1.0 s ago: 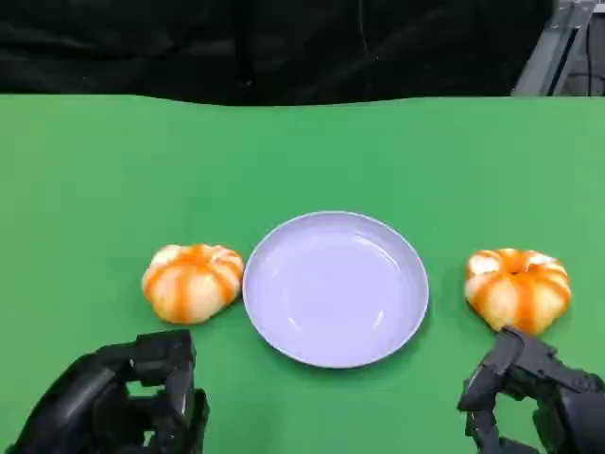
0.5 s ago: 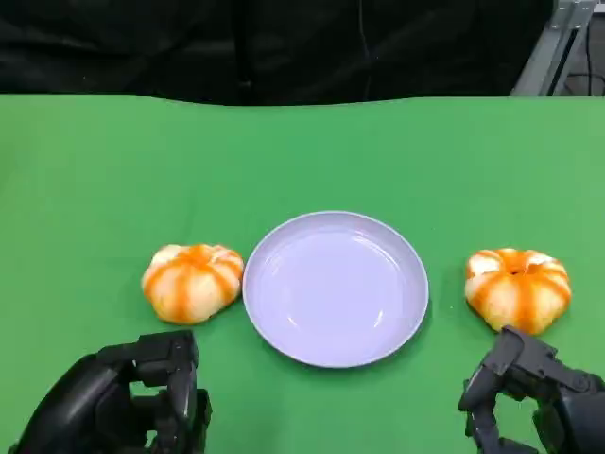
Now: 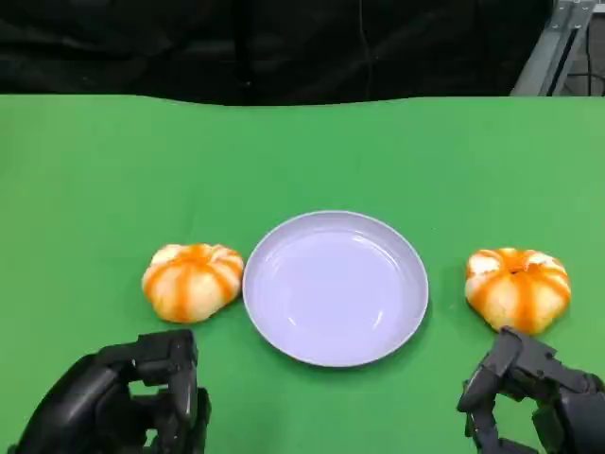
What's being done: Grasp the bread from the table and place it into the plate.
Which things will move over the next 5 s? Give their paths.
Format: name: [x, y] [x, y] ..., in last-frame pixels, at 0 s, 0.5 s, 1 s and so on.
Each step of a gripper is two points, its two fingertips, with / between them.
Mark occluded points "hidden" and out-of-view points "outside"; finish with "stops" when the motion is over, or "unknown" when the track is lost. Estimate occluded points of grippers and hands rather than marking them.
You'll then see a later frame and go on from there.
orange-striped bread roll: [193, 283] [193, 283] [193, 283] [193, 283] [193, 283] [193, 282] [193, 280] [193, 272] [193, 254] [193, 237] [213, 235]
left gripper: [203, 396]/[170, 445] [214, 413]/[236, 365] [223, 435]/[251, 306] [214, 389]/[236, 280] [205, 343]/[222, 253] [205, 330]/[217, 250] [207, 325]/[214, 253] [209, 314]/[212, 249] [210, 293]/[211, 235] [211, 273]/[209, 220] [228, 271]/[228, 220]

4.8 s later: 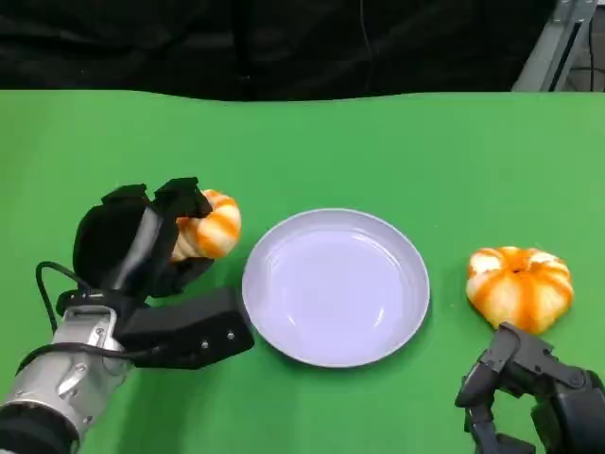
orange-striped bread roll: [193, 226] [243, 248] [293, 269] [334, 291] [338, 307] stops
left gripper: [212, 261]/[208, 211] [253, 285]/[259, 234] [293, 308]/[309, 257] [323, 330]/[353, 277] [316, 339]/[360, 273] [327, 333]/[363, 247] [329, 322]/[349, 241] [275, 356]/[268, 312] [189, 439]/[137, 451] [186, 429]/[140, 444] [188, 425]/[144, 440]

